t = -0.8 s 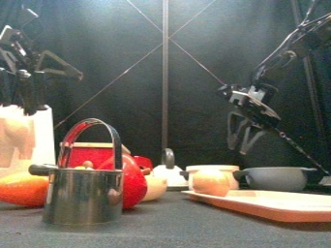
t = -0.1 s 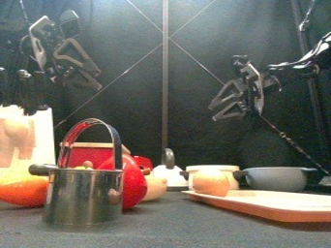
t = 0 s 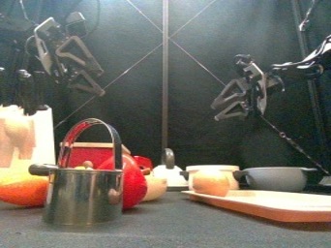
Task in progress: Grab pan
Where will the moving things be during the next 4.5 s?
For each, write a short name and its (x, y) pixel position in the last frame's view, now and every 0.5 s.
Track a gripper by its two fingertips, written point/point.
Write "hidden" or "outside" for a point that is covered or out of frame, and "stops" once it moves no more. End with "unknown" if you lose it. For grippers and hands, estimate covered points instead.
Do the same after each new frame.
beige pan: (139, 186) (139, 186) (139, 186) (139, 186) (139, 186) (139, 186) (134, 186) (132, 186) (137, 183) (139, 177)
orange toy carrot: (30, 189) (30, 189) (30, 189) (30, 189) (30, 189) (30, 189) (23, 189) (12, 188) stops
small pan with grey handle: (79, 182) (79, 182) (79, 182) (79, 182) (79, 182) (79, 182) (74, 183) (68, 183) (70, 180) (76, 177)
left gripper: (102, 73)/(103, 94) (104, 88)/(105, 110) (110, 134)/(110, 145) (103, 170)/(111, 167) (102, 175)/(112, 172) (100, 181)/(112, 177) (101, 183)/(112, 179) (106, 180)/(114, 178) (111, 175)/(118, 173) (113, 172)/(119, 170)

